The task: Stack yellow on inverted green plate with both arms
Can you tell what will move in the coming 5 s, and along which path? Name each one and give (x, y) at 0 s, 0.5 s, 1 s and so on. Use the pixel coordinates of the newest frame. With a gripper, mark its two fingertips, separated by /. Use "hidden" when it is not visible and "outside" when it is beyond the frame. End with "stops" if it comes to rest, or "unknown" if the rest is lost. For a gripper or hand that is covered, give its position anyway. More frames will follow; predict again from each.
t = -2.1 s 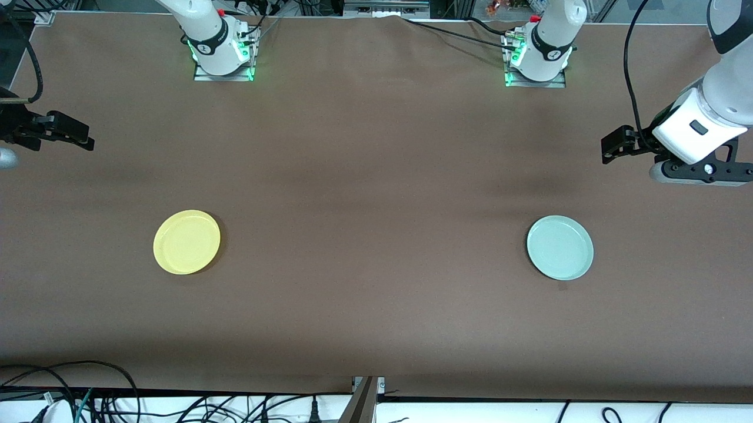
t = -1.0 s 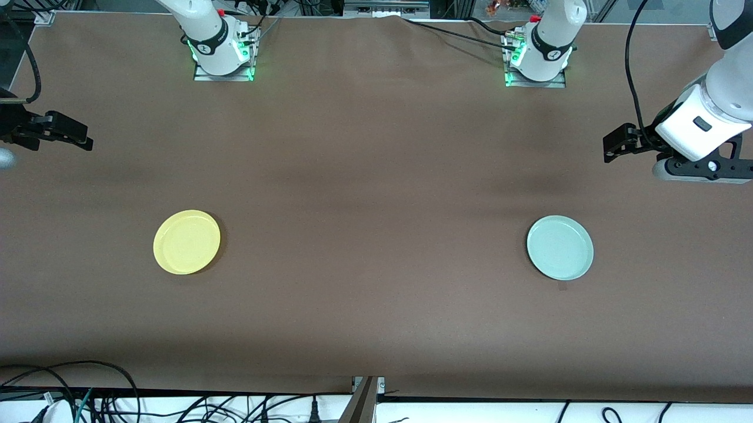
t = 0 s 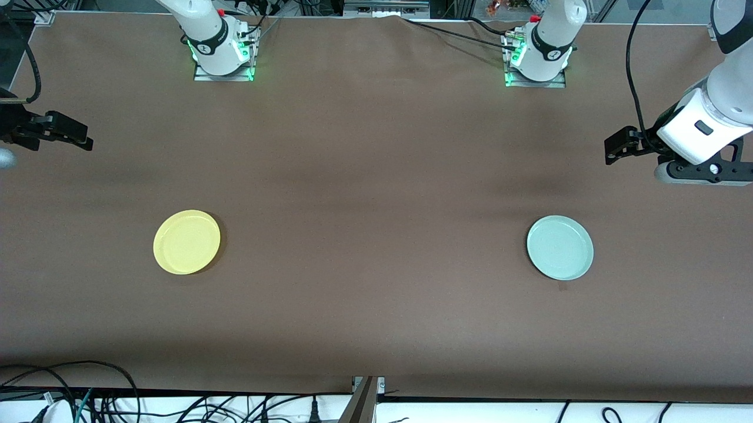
robot's left gripper: (609, 160)/(657, 162) (613, 169)/(661, 170) (613, 176)/(659, 169) (609, 174)/(654, 168) (606, 174)/(651, 168) (606, 173)/(651, 167) (606, 176)/(651, 170) (596, 184)/(641, 179) (588, 205)/(629, 201) (594, 231)/(628, 232) (573, 241)/(605, 243)

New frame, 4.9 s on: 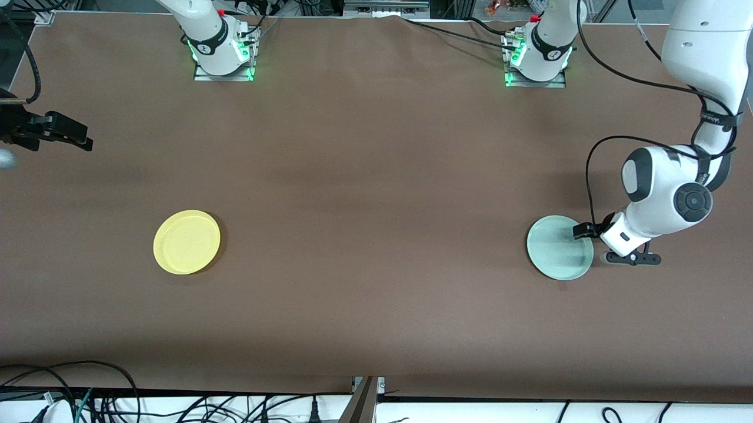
pale green plate: (560, 248) (560, 248) (560, 248) (560, 248) (560, 248) (562, 246) (561, 248) (550, 242) (532, 237) (492, 236) (449, 235)
robot's left gripper: (576, 236)/(607, 238) (577, 247)/(608, 249) (582, 248)/(601, 250) (585, 248)/(598, 249) (587, 248)/(596, 249) (591, 248)/(592, 248) (595, 250)/(596, 250) (588, 248)/(589, 248) (569, 238)/(570, 239) (494, 224)/(495, 224) (461, 226)/(462, 226)
robot's right gripper: (39, 146)/(88, 146) (44, 150)/(93, 150) (56, 163)/(101, 164) (52, 164)/(96, 166) (60, 194)/(100, 196) (86, 222)/(123, 225) (118, 230)/(148, 233) (130, 232)/(159, 236) (135, 233)/(163, 236) (140, 234)/(167, 235) (148, 234)/(165, 235)

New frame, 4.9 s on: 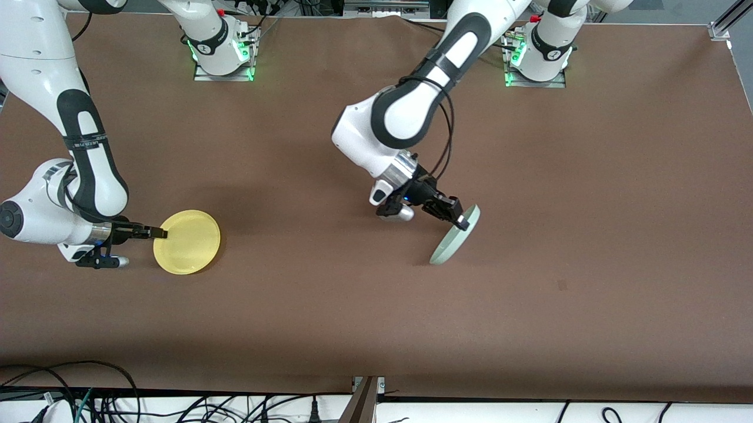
pale green plate: (455, 235) (418, 232) (397, 228) (388, 223) (384, 218) stops
yellow plate: (187, 242) (187, 241) (188, 237) (179, 233) (168, 230) (167, 226) (207, 226) (257, 231) (319, 226) (351, 214) (383, 201)
robot's left gripper: (467, 227)/(468, 227) (419, 222)/(419, 222) (401, 215)/(401, 215) (387, 194)/(388, 194) (367, 176)/(380, 168) (343, 174)/(368, 167) (358, 212)/(388, 203) (424, 240)/(459, 228) (532, 226)/(575, 221) (589, 189)/(637, 190) (615, 159)/(662, 160)
robot's right gripper: (147, 234)/(165, 235) (149, 234)/(165, 234) (158, 234)/(160, 234) (158, 236)/(159, 236) (136, 237)/(137, 237) (125, 229)/(126, 229) (171, 228)/(172, 228) (216, 231)/(217, 231) (292, 221)/(292, 221) (340, 199)/(341, 199) (353, 195)/(354, 195)

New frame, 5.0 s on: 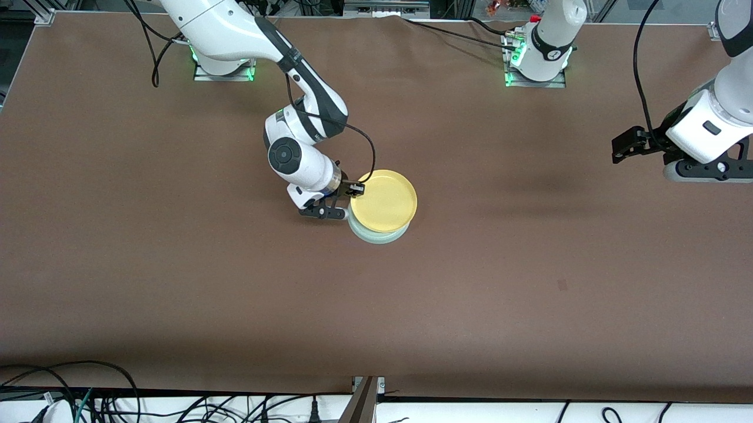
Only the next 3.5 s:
robot's left gripper: (615, 159)/(662, 160) (625, 161)/(671, 161) (635, 162)/(683, 161) stops
robot's right gripper: (353, 195)/(354, 195) (350, 197)/(353, 197) (328, 206)/(350, 209) (258, 217)/(292, 220) (157, 199)/(196, 198) (99, 171)/(145, 171) (50, 136)/(102, 136) (54, 128)/(103, 129)

